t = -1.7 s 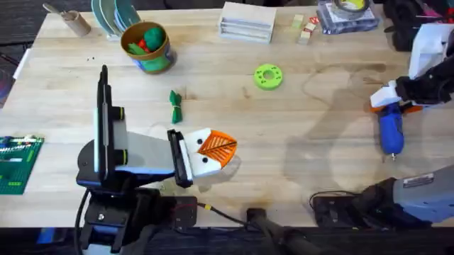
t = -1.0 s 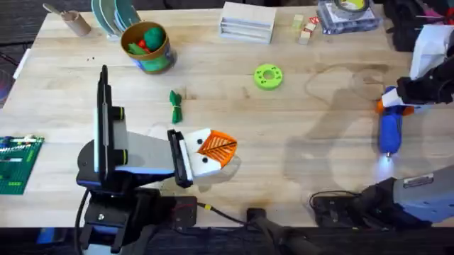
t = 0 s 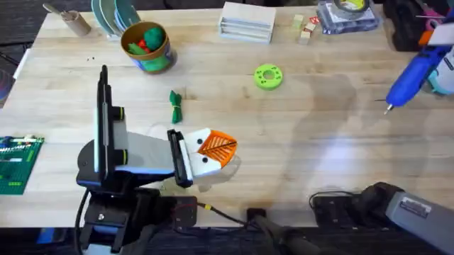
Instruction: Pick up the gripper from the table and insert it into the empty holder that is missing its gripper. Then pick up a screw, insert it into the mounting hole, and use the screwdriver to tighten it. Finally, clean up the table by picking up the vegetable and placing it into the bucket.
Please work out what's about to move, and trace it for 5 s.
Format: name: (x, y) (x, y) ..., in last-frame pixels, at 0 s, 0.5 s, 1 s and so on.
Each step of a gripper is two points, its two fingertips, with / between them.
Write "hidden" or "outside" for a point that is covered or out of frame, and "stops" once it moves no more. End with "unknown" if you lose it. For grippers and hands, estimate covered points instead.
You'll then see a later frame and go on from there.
blue electric screwdriver: (419, 69) (364, 54) (300, 44) (239, 48) (220, 62) (201, 74) (201, 70) (200, 68) (199, 71) (198, 73) (215, 71)
left gripper: (236, 141)/(237, 144) (236, 139)/(236, 142) (236, 138)/(236, 141) (236, 138)/(236, 141) (233, 132)/(234, 135) stops
right gripper: (421, 42)/(440, 48) (365, 29)/(390, 25) (296, 25)/(327, 11) (224, 45)/(258, 23) (201, 71)/(233, 46) (182, 84)/(212, 57) (181, 81)/(213, 54) (180, 80)/(212, 53) (180, 82)/(212, 54) (179, 83)/(210, 55) (197, 80)/(225, 53)

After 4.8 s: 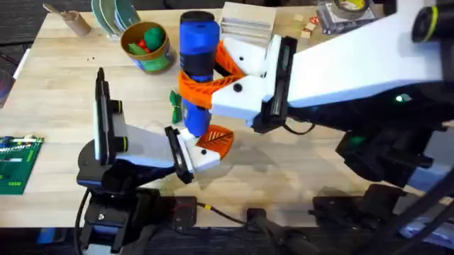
blue electric screwdriver: (197, 73) (243, 68) (288, 64) (333, 59) (328, 65) (324, 69) stops
left gripper: (233, 131)/(233, 134) (233, 131)/(233, 134) (233, 131)/(233, 134) (233, 131)/(233, 134) (233, 131)/(233, 134) (233, 131)/(233, 134) (232, 130)/(233, 134) (226, 118)/(241, 150) (208, 102)/(234, 131) (152, 80)/(197, 94) (136, 72)/(184, 83)
right gripper: (179, 83)/(209, 55) (226, 75)/(249, 50) (272, 68)/(290, 45) (319, 60)/(330, 40) (308, 71)/(323, 41) (299, 74)/(320, 37) (295, 46)/(329, 18) (276, 37)/(309, 14) (270, 36)/(301, 16) stops

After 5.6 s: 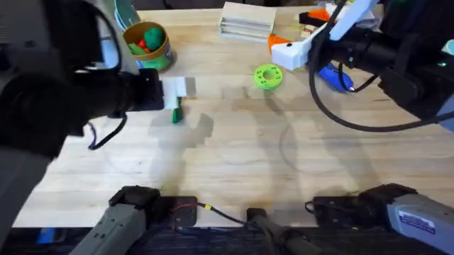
green toy vegetable bundle: (176, 107) (176, 107) (176, 107) (177, 107) (178, 107) (180, 106) (175, 75) (153, 40) (129, 26) (135, 35) (139, 41)
left gripper: (133, 85)/(186, 84) (140, 101)/(187, 91) (150, 109)/(193, 98) (158, 110)/(192, 101) (165, 108)/(189, 103) (173, 107)/(186, 105) (170, 75)/(181, 72) (148, 40)/(159, 36) (121, 25)/(137, 18) (118, 30)/(147, 16) (116, 33)/(152, 16)
right gripper: (269, 36)/(299, 17) (269, 36)/(299, 17) (269, 36)/(299, 17) (269, 38)/(299, 19) (269, 40)/(298, 21) (269, 42)/(298, 24) (269, 43)/(298, 24) (269, 43)/(298, 24) (269, 44)/(298, 26) (268, 49)/(297, 32) (268, 52)/(297, 35)

